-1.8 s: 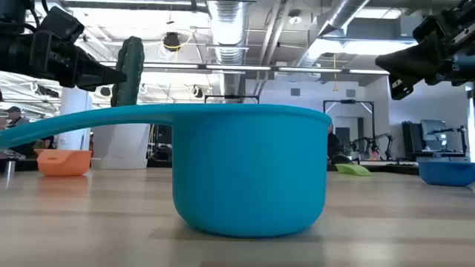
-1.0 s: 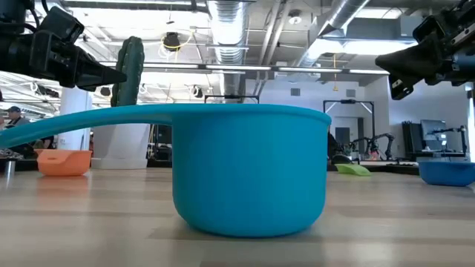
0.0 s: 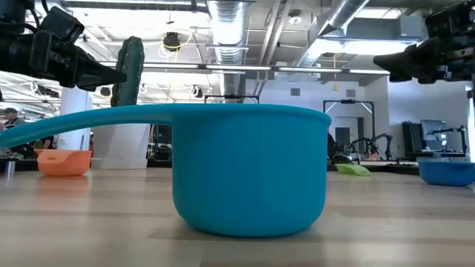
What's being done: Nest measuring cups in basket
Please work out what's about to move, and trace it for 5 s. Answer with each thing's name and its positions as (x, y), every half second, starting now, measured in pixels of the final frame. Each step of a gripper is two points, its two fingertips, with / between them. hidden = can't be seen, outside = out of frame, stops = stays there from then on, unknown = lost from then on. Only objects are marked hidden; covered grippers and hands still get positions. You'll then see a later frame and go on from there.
robot's left gripper: (125, 78)/(125, 78) (126, 70)/(126, 70) (128, 90)/(128, 90) (146, 72)/(148, 68) (171, 71)/(178, 63) (174, 77)/(182, 66) (92, 105)/(94, 94) (79, 98)/(79, 86) (102, 91)/(108, 78) (116, 86)/(126, 71) (136, 73)/(146, 56)
robot's right gripper: (377, 57)/(374, 58) (375, 53)/(372, 57) (367, 52)/(365, 56) (350, 68)/(353, 83) (390, 108)/(399, 115) outside (460, 87)/outside outside outside outside outside

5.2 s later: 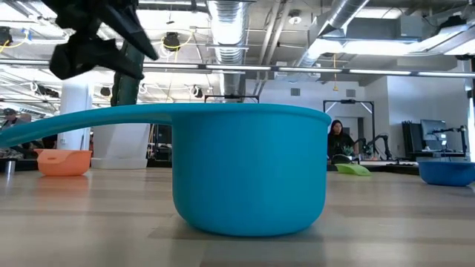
teal measuring cup: (232, 162) (232, 162) (232, 162) (232, 162) (232, 162) (240, 162) (257, 162) stops
yellow measuring cup: hidden hidden hidden (471, 22) (282, 24) (260, 50) (251, 100) (252, 135) stops
robot's left gripper: (148, 74)/(159, 56) (146, 95)/(157, 75) (145, 96)/(156, 77) (114, 117)/(122, 101) (91, 82)/(84, 60) (101, 60)/(96, 39) (99, 62)/(94, 40) (85, 81)/(78, 59) (101, 152)/(94, 131) (134, 170)/(126, 151) (138, 169)/(131, 150)
robot's right gripper: outside outside outside outside (316, 59)/(317, 60) (311, 97)/(320, 101) (305, 103)/(343, 115) outside (329, 50)/(375, 84) (336, 10)/(380, 58) (282, 83)/(319, 117)

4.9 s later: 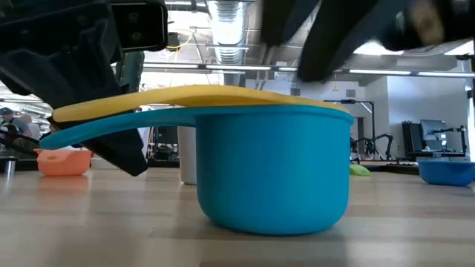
teal measuring cup: (257, 162) (257, 162) (242, 162) (231, 162) (224, 162) stops
yellow measuring cup: (252, 135) (252, 135) (239, 147) (228, 148) (222, 148) stops
robot's left gripper: (141, 166)/(135, 146) (136, 168)/(129, 148) (131, 163)/(122, 138) (136, 164)/(130, 140) (68, 119)/(65, 104) outside outside outside outside outside (54, 83)/(54, 83)
robot's right gripper: (292, 67)/(326, 99) (249, 118)/(283, 143) (196, 115)/(225, 136) (199, 94)/(227, 116) outside/(283, 10) outside outside outside/(281, 3) outside outside outside

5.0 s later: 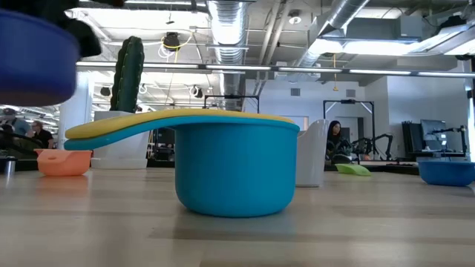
purple measuring cup: (19, 56) (73, 22) (124, 21) (176, 19) (229, 16) (217, 50) (210, 73) (220, 138) stops
robot's left gripper: (54, 83)/(54, 83) (113, 54)/(113, 54) (168, 37)/(168, 37) (221, 20)/(221, 20) (243, 49)/(243, 49) (241, 90)/(241, 90) (236, 99)/(236, 94) (222, 90)/(227, 75) (149, 93)/(155, 88) (128, 79)/(134, 69) (119, 77)/(123, 70)
robot's right gripper: outside outside outside outside (452, 14)/(452, 15) (425, 19)/(425, 23) (416, 11)/(417, 30) (404, 27)/(411, 51) (391, 16)/(397, 39) (372, 31)/(378, 44) (343, 11)/(345, 22)

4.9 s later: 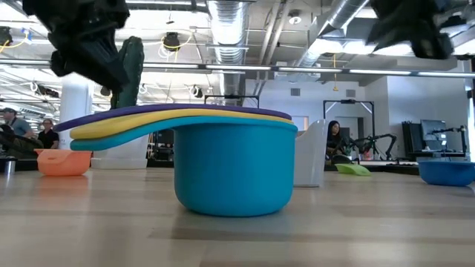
robot's left gripper: (123, 86)/(128, 79) (106, 68)/(104, 59) (98, 64)/(91, 56) (94, 79)/(87, 72) (85, 102)/(77, 99) (83, 106)/(75, 103) stops
robot's right gripper: (359, 38)/(364, 48) outside outside outside outside (250, 28)/(251, 29) (311, 101)/(315, 103) (276, 102)/(285, 109) (319, 133)/(330, 135) (419, 138)/(429, 138) (446, 160)/(460, 159)

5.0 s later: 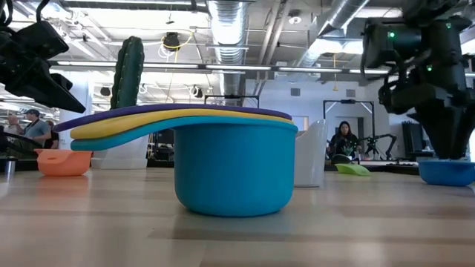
blue measuring cup: (448, 173) (448, 173) (418, 151) (380, 124) (330, 103) (293, 62) (282, 34) (295, 12) (287, 3) (260, 9) (246, 34)
robot's left gripper: (84, 107)/(78, 103) (84, 107)/(77, 103) (84, 107)/(77, 103) (84, 107)/(77, 103) (84, 107)/(77, 103) (84, 107)/(78, 103) (83, 109)/(76, 106) (85, 109)/(79, 107) (96, 93)/(96, 84) (99, 90)/(100, 81) (102, 81)/(103, 71)
robot's right gripper: (446, 160)/(460, 159) (446, 172)/(458, 171) (421, 162)/(423, 163) (388, 122)/(389, 122) (342, 110)/(343, 110) (298, 73)/(299, 73) (308, 59)/(309, 59) (315, 35)/(316, 36) outside (291, 27)/(291, 27) (287, 49)/(287, 49)

